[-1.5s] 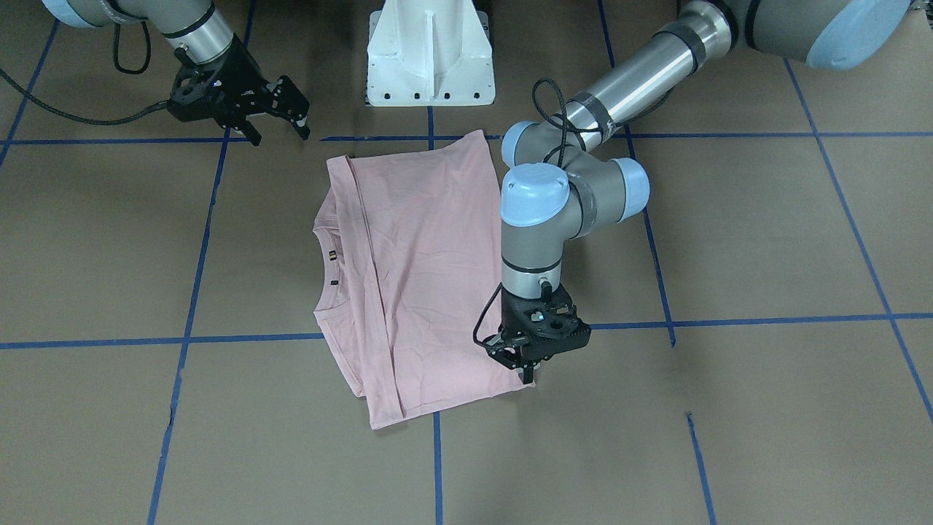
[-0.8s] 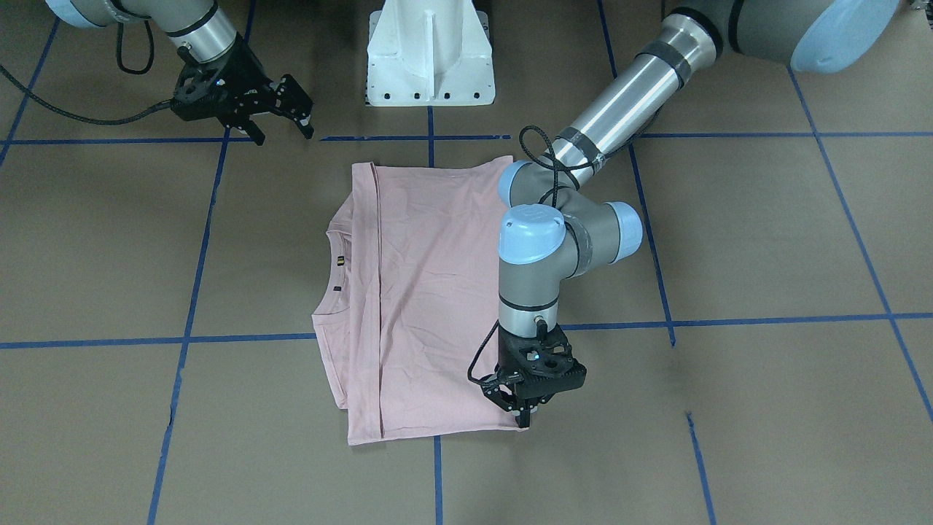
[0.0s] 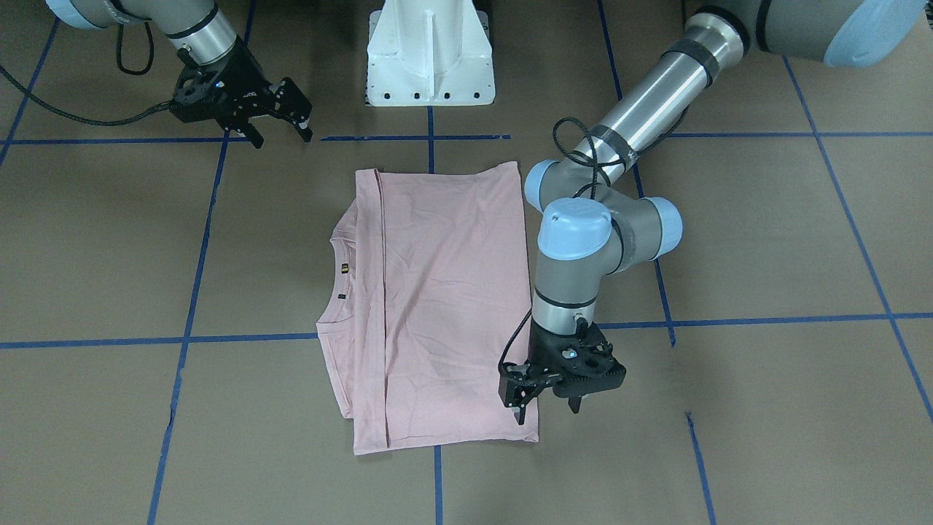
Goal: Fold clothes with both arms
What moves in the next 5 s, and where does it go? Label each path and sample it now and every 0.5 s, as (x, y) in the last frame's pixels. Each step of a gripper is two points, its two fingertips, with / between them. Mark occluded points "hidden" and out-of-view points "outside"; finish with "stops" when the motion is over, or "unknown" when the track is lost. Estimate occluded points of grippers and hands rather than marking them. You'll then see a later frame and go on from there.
robot's left gripper: (569, 416)/(521, 426) (581, 307)/(534, 321) (533, 203)/(498, 224) (521, 173)/(492, 195) (523, 167)/(495, 189) (519, 168)/(496, 185) (515, 167)/(496, 181) (504, 168)/(503, 169) (506, 149)/(505, 150) stops
robot's right gripper: (310, 143)/(264, 149) (309, 144)/(263, 150) (308, 146)/(262, 152) (307, 148)/(261, 153) (307, 149)/(261, 154) (306, 148)/(260, 154) (305, 148)/(259, 154) (305, 149)/(259, 154) (310, 159)/(265, 159) (363, 172)/(320, 161) (393, 182)/(353, 167)

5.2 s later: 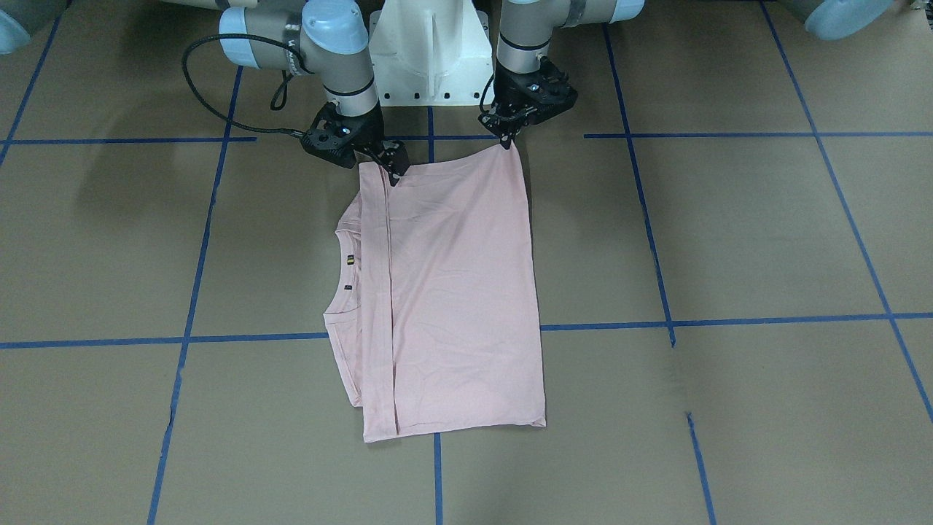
pink shirt: (442, 296) (442, 296) (442, 296) (442, 295) (442, 292) (438, 275) (432, 237) (434, 223) (433, 242) (434, 264) (435, 283)
robot's left gripper: (506, 148)/(505, 149) (506, 148)/(505, 148) (506, 148)/(505, 148) (506, 148)/(505, 148) (505, 147)/(504, 148) (505, 138)/(504, 139) (492, 89)/(491, 89) (489, 83)/(488, 83) (506, 135)/(505, 135) (504, 161)/(503, 161) (515, 252)/(514, 253)
robot's right gripper: (396, 187)/(355, 171) (393, 195)/(354, 179) (391, 196)/(357, 181) (378, 190)/(376, 189) (381, 185)/(380, 184) (376, 169)/(374, 168) (378, 123)/(376, 123) (378, 123)/(376, 122) (368, 159)/(366, 158) (367, 198)/(365, 197) (375, 300)/(373, 300)

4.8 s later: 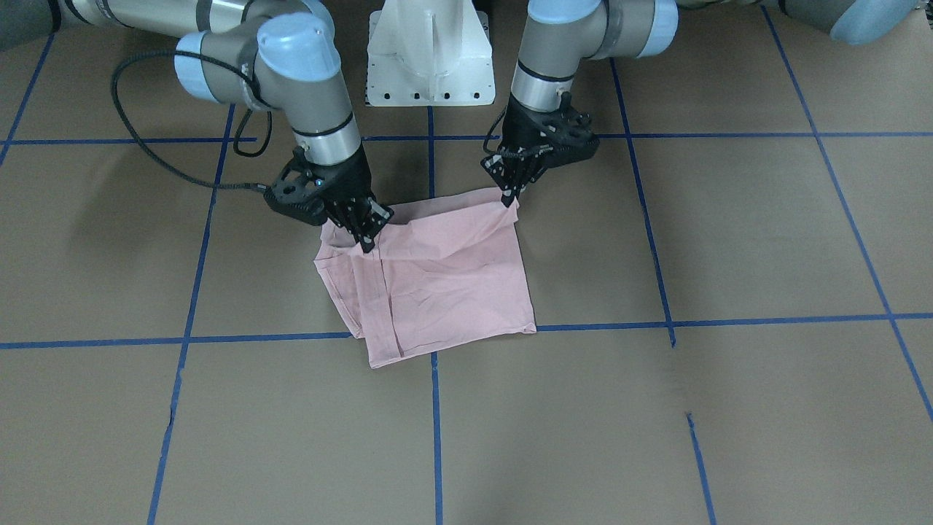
pink shirt: (434, 277) (435, 292) (435, 307) (436, 322) stops
robot's left gripper: (508, 206)/(507, 206) (539, 313)/(537, 314) (593, 343)/(554, 358) (635, 335)/(584, 347) (775, 293)/(711, 297) outside/(871, 237) outside/(922, 192) outside outside stops
robot's right gripper: (370, 247)/(368, 246) (374, 366)/(371, 364) (355, 432)/(316, 413) (239, 466)/(177, 451) outside outside outside outside outside stops

